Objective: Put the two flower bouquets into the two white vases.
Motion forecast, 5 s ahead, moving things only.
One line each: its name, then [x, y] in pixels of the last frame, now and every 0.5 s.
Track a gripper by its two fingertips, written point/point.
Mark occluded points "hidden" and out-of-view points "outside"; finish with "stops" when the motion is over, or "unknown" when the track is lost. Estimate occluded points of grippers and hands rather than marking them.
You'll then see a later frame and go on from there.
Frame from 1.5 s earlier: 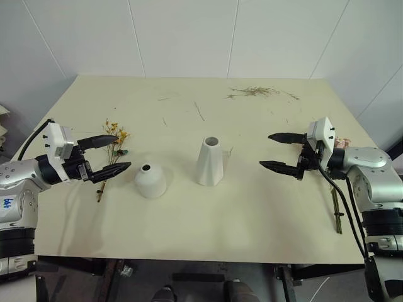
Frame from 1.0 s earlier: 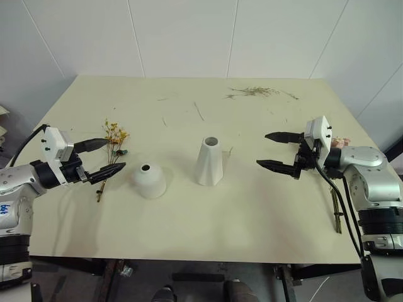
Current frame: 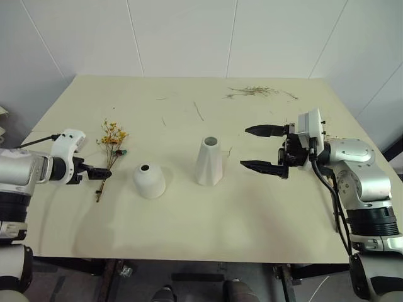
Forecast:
yellow flower bouquet: [112, 155] [112, 155] [112, 155] [112, 151] [90, 104] [70, 49] [91, 63] [112, 77] [123, 87] [130, 88] [131, 89]
left gripper: [96, 169]/[112, 174] [98, 169]/[112, 174] [101, 170]/[112, 175] [106, 169]/[108, 172] [102, 133]/[104, 135] [101, 96]/[104, 98] [120, 115]/[122, 117] [139, 133]/[141, 136] [147, 141]/[149, 144] [151, 144]/[154, 147] [150, 145]/[152, 148]
right gripper: [244, 130]/[240, 162] [244, 129]/[241, 163] [244, 129]/[242, 164] [245, 126]/[243, 162] [245, 124]/[242, 159] [244, 124]/[239, 156] [244, 123]/[238, 155] [244, 123]/[236, 154] [244, 122]/[235, 153] stops

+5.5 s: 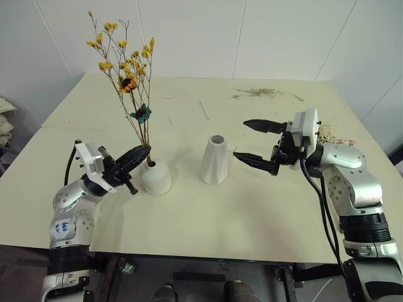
yellow flower bouquet: [132, 90] [136, 91] [138, 97] [155, 117] [168, 131] [164, 131] stops
pink and white flower bouquet: [330, 167] [330, 167] [330, 167] [330, 167] [330, 167] [330, 167] [330, 167] [330, 167] [319, 165] [305, 60] [293, 22]
left gripper: [149, 145]/[151, 148] [152, 147]/[155, 150] [151, 149]/[154, 152] [148, 154]/[155, 161] [127, 148]/[140, 171] [126, 143]/[133, 171] [128, 138]/[133, 167] [128, 145]/[135, 177] [129, 140]/[135, 172] [134, 127]/[140, 156] [129, 111]/[139, 139]
right gripper: [243, 123]/[233, 154] [242, 122]/[232, 153] [242, 122]/[232, 152] [243, 122]/[232, 152] [259, 125]/[246, 152] [320, 141]/[303, 156] [343, 174]/[331, 182] [329, 180]/[320, 187] [323, 177]/[319, 182] [292, 86]/[289, 88] [269, 39]/[266, 43]

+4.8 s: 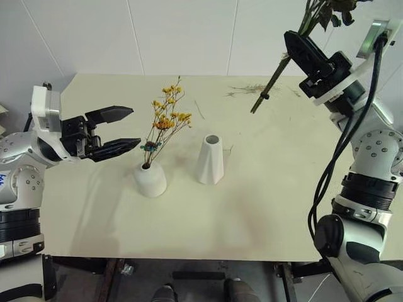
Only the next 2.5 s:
pink and white flower bouquet: [312, 18] [264, 28] [250, 37] [230, 49] [198, 71] [197, 86]
left gripper: [133, 111]/[141, 140] [123, 112]/[136, 139] [123, 113]/[136, 140] [123, 115]/[138, 143] [123, 116]/[138, 144] [120, 118]/[135, 145]
right gripper: [288, 31]/[285, 34] [241, 52]/[237, 55] [225, 65]/[222, 68] [209, 83]/[206, 86] [201, 101]/[197, 113] [220, 108]/[211, 126]

